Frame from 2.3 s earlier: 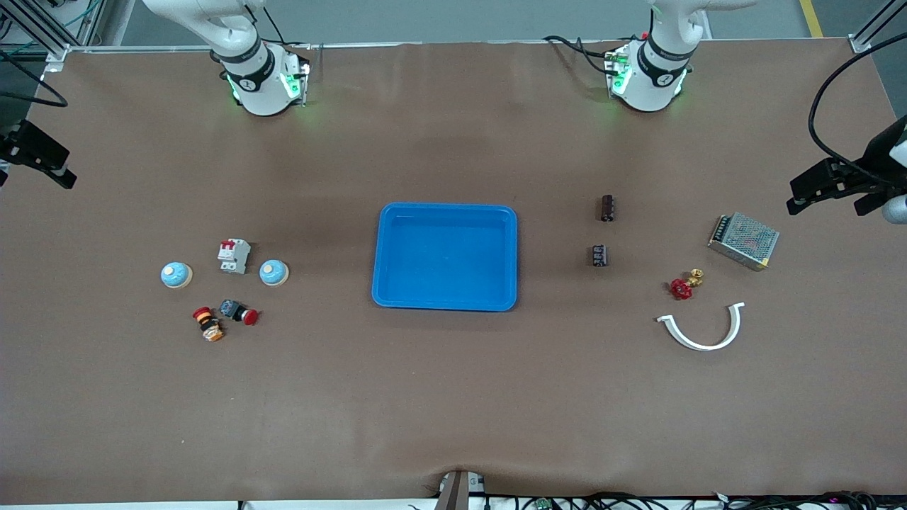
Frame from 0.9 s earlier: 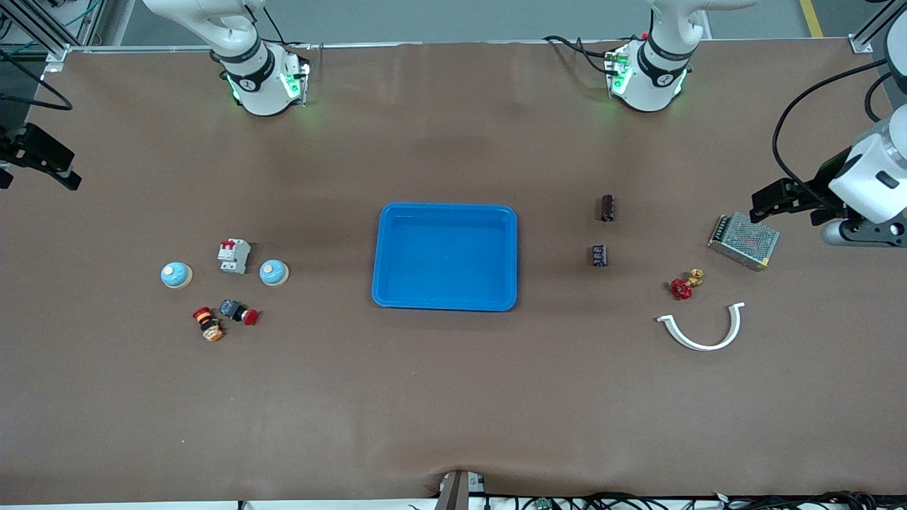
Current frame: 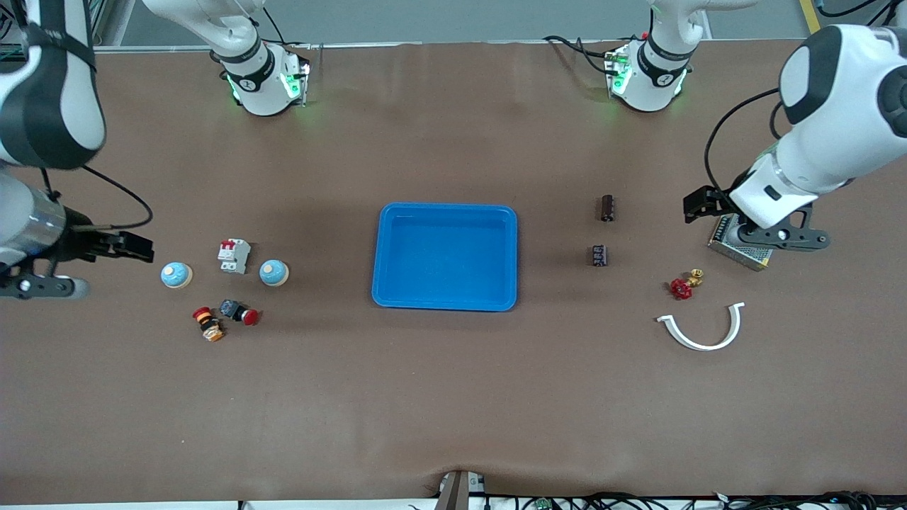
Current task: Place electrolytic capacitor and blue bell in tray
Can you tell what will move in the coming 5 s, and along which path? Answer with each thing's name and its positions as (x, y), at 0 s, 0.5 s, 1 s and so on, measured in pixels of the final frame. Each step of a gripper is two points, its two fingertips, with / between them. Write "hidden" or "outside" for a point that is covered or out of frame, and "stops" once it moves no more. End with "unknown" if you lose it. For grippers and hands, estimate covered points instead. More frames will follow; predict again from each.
robot's left gripper: (687, 218)/(736, 221) (651, 215)/(696, 215) (629, 210)/(669, 209) (605, 203)/(644, 202) (589, 194)/(625, 194) (585, 198)/(620, 199) (589, 199)/(624, 202) (597, 201)/(632, 204) (592, 201)/(626, 204) stops
robot's right gripper: (98, 256)/(150, 257) (141, 271)/(185, 263) (121, 264)/(160, 250) (139, 270)/(176, 253) (136, 277)/(173, 257) (140, 280)/(175, 261) (145, 280)/(179, 260) (150, 282)/(184, 262) (154, 284)/(187, 264) stops

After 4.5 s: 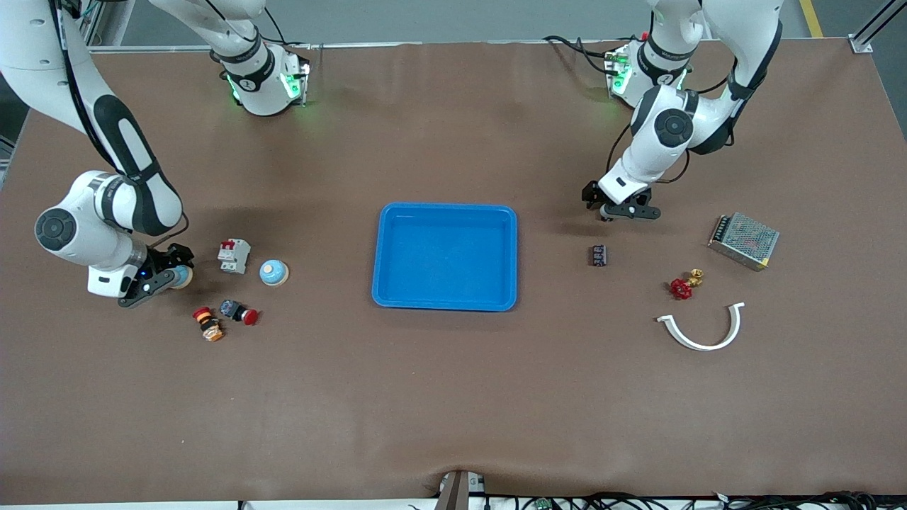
blue bell: (176, 275) (176, 275) (173, 277) (170, 279) (204, 273) (292, 257) (360, 245) hidden hidden hidden hidden
dark brown electrolytic capacitor: (608, 208) (608, 208) (617, 213) (625, 217) (630, 221) (615, 223) (598, 224) (574, 227) (548, 227) (525, 234) (504, 239)
robot's left gripper: (592, 199)/(625, 202) (591, 198)/(623, 201) (600, 201)/(612, 202) (613, 207)/(625, 207) (623, 216)/(634, 212) (611, 220)/(620, 211) (588, 225)/(594, 214) (566, 234)/(568, 222) (540, 230)/(541, 218) (521, 240)/(520, 228) (501, 243)/(500, 231)
robot's right gripper: (156, 285)/(188, 265) (159, 284)/(187, 267) (162, 285)/(186, 270) (135, 292)/(160, 275) (189, 274)/(222, 263) (286, 244)/(319, 242) (359, 231)/(391, 233) (387, 224)/(415, 225) (390, 223)/(419, 223) (401, 224)/(428, 223) (400, 226)/(426, 226)

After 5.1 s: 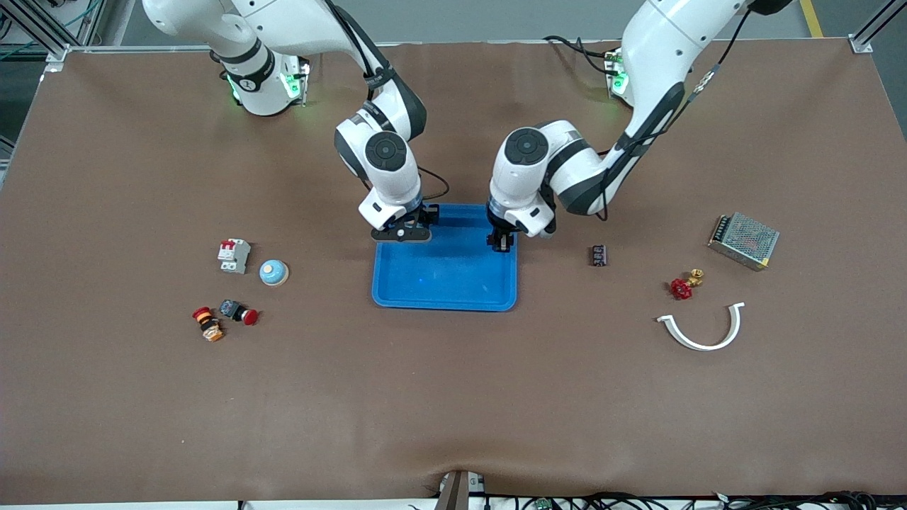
dark brown electrolytic capacitor: (500, 239) (491, 238) (485, 236) stops
robot's left gripper: (499, 244)/(498, 232) (490, 243)/(489, 232) (485, 239)/(484, 227) (483, 238)/(482, 227) (481, 239)/(480, 227) (481, 242)/(480, 225) (483, 253)/(481, 220) (484, 260)/(482, 227) (492, 267)/(489, 232) (505, 277)/(504, 240) (514, 273)/(523, 235)
robot's right gripper: (400, 226)/(426, 226) (402, 228)/(428, 228) (397, 229)/(432, 229) (352, 229)/(392, 228) (288, 248)/(330, 244) (236, 272)/(278, 265) (239, 285)/(278, 277) (239, 285)/(278, 277) (246, 280)/(283, 272) stops

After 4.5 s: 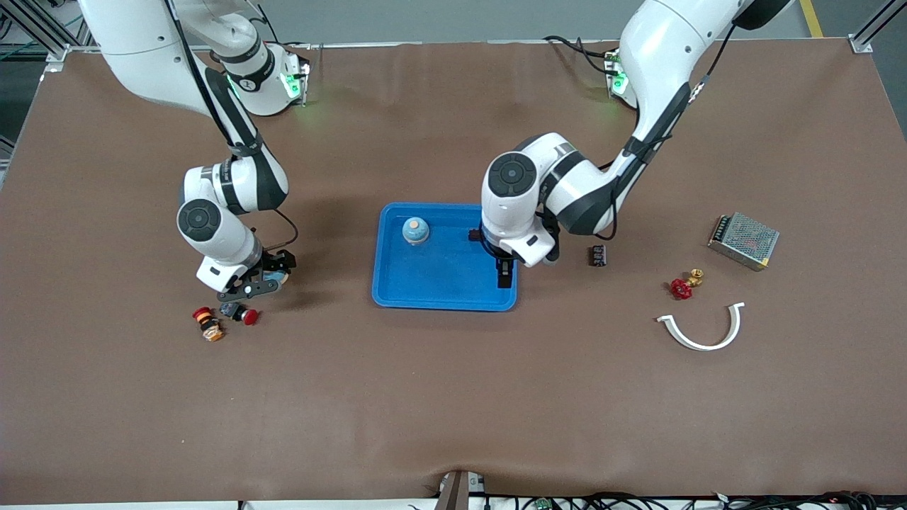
blue bell: (274, 272) (274, 272) (274, 272) (275, 272) (299, 269) (324, 266) (357, 264) (394, 264) (404, 264) stops
robot's left gripper: (506, 277)/(505, 240) (514, 273)/(523, 235) (543, 274)/(564, 240) (559, 277)/(586, 245) (574, 277)/(613, 259) (600, 288)/(642, 278) (599, 280)/(639, 275) (578, 261)/(616, 259) (572, 251)/(608, 252) (593, 252)/(629, 253) (591, 248)/(627, 249)
robot's right gripper: (250, 279)/(286, 271) (251, 279)/(287, 271) (254, 279)/(289, 271) (264, 279)/(288, 273) (269, 279)/(293, 272) (306, 268)/(331, 266) (356, 256)/(383, 258) (382, 259)/(407, 262) (388, 262)/(413, 265) (395, 262)/(420, 264) (396, 263)/(422, 266)

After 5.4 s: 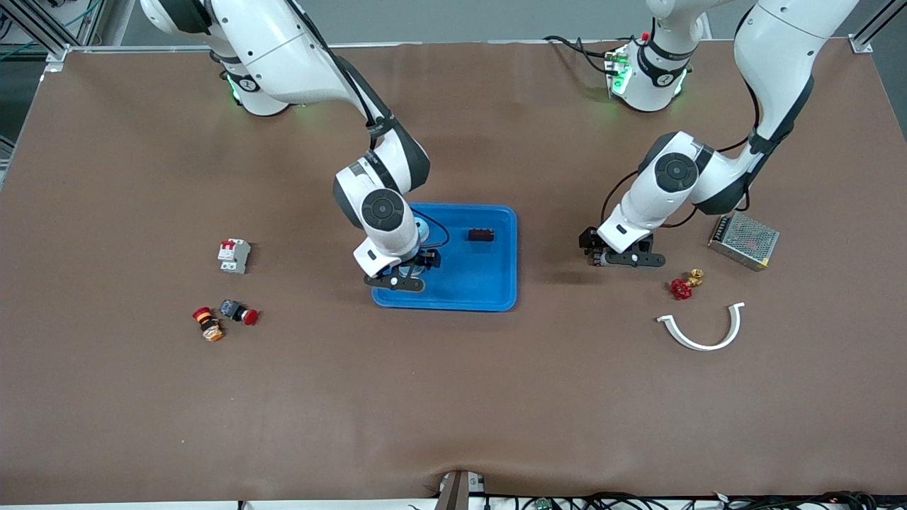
black electrolytic capacitor: (599, 255) (599, 255) (599, 255) (599, 255) (599, 257) (595, 260) (588, 264) (566, 266) (542, 268) (518, 271) (500, 272)
robot's left gripper: (590, 246)/(625, 247) (586, 244)/(621, 246) (585, 245)/(620, 247) (587, 246)/(615, 247) (595, 249)/(607, 249) (595, 258)/(605, 253) (576, 266)/(583, 256) (555, 271)/(559, 260) (533, 273)/(536, 261) (515, 277)/(517, 265) (498, 271)/(500, 259)
robot's right gripper: (392, 262)/(428, 266) (370, 240)/(410, 242) (285, 216)/(331, 211) (140, 225)/(187, 222) (55, 224)/(110, 225) (36, 224)/(94, 225) (29, 221)/(87, 223) stops

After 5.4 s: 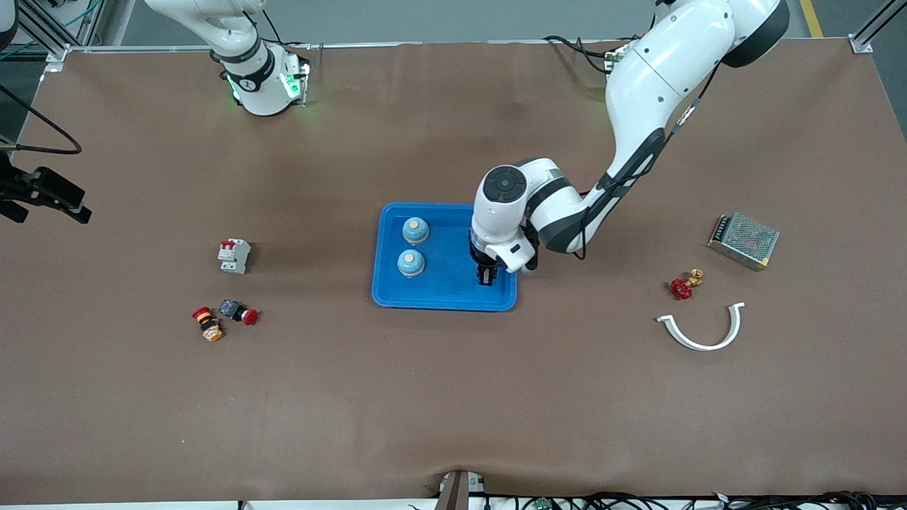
robot's left gripper: (485, 275)/(486, 263) (477, 274)/(478, 262) (478, 275)/(479, 263) (478, 279)/(479, 257) (482, 286)/(484, 253) (494, 283)/(501, 247) (539, 301)/(550, 263) (612, 320)/(629, 282) (670, 330)/(691, 292) (699, 331)/(723, 296) (722, 319)/(752, 286)

